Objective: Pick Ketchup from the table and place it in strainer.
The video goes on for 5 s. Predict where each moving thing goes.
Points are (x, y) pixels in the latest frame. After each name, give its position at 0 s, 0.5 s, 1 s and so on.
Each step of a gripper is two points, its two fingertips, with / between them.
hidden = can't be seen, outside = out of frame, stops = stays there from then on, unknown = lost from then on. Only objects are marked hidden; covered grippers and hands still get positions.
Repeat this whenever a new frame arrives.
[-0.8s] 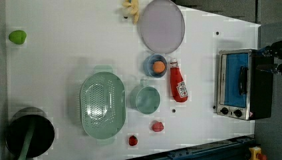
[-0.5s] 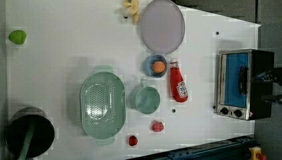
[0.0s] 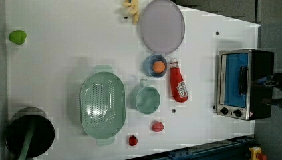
red ketchup bottle: (178, 83) (178, 83) (178, 83) (178, 83) (178, 82) (177, 80) (189, 78) (216, 69) (197, 76) (150, 93) (113, 106)
robot gripper: (252, 83)/(262, 101) (221, 90)/(237, 97) (197, 92)/(216, 93) (183, 88)/(199, 89) (174, 88)/(188, 89) (172, 88)/(184, 88) (183, 86)/(195, 86) (207, 80)/(223, 80) (187, 88)/(204, 89) (140, 105)/(157, 107) (102, 118)/(118, 120)

